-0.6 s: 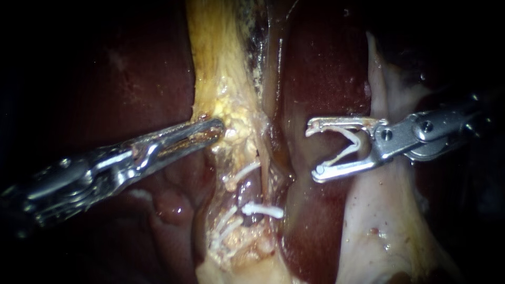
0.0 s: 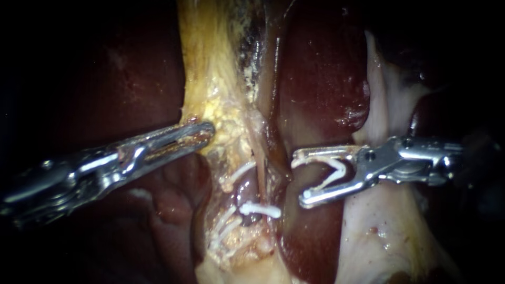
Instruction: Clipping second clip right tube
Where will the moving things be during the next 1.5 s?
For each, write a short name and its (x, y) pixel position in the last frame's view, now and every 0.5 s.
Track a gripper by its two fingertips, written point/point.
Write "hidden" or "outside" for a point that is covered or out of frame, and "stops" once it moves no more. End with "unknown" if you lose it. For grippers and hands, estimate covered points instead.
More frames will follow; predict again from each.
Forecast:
white plastic surgical clip: (324, 177) (289, 194) (275, 191) (262, 193)
yellow gallbladder: (218, 74) (208, 79) stops
left gripper: (214, 126)/(211, 139) (202, 134)/(199, 148) (205, 141)/(201, 156) (205, 142)/(202, 157)
right gripper: (294, 157)/(302, 202) (263, 178)/(270, 219) (249, 177)/(255, 214) (236, 181)/(242, 217)

